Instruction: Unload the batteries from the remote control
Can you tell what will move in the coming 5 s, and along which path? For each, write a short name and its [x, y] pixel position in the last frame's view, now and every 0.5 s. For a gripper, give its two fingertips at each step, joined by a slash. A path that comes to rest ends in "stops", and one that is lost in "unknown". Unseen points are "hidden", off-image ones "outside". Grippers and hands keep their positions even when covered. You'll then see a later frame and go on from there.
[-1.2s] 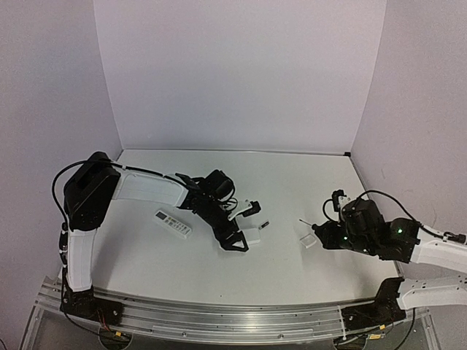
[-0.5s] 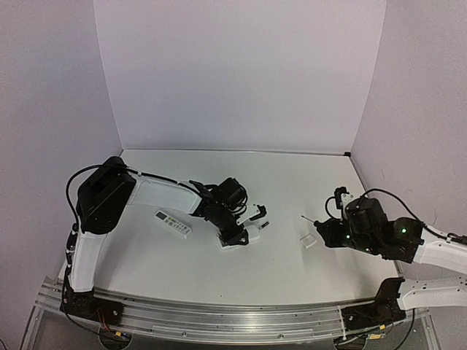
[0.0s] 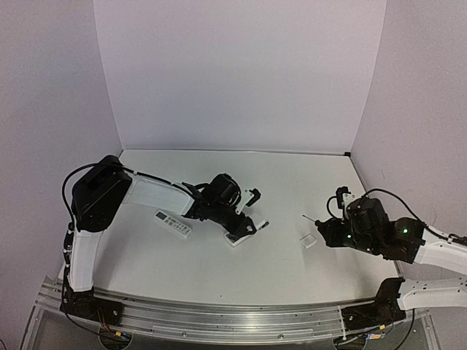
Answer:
wide white remote control: [244, 230] [241, 208] [240, 200] [236, 199] [241, 198] [240, 207] [235, 217] stops
small black battery: [231, 238] hidden hidden [215, 223] [207, 237] stops
black and yellow screwdriver: [320, 224] [321, 224] [323, 224] [324, 224] [323, 229] [311, 234] [298, 236] [293, 240] [287, 248] [285, 252] [285, 252]
robot's left gripper: [243, 223]/[253, 231] [243, 198]/[247, 197] [241, 200]/[241, 192] [237, 199]/[238, 189] [241, 196]/[245, 188] [237, 213]/[251, 211] [228, 216]/[242, 216] [221, 214]/[248, 214] [191, 190]/[221, 187] [124, 204]/[150, 192] [87, 205]/[109, 191]
robot's right gripper: [320, 227]/[325, 227] [322, 228]/[326, 228] [324, 227]/[328, 227] [325, 227]/[329, 228] [324, 231]/[328, 231] [310, 234]/[314, 234] [294, 237]/[298, 237] [294, 238]/[298, 239] [288, 242]/[301, 244] [315, 217]/[342, 223] [363, 221]/[390, 228]

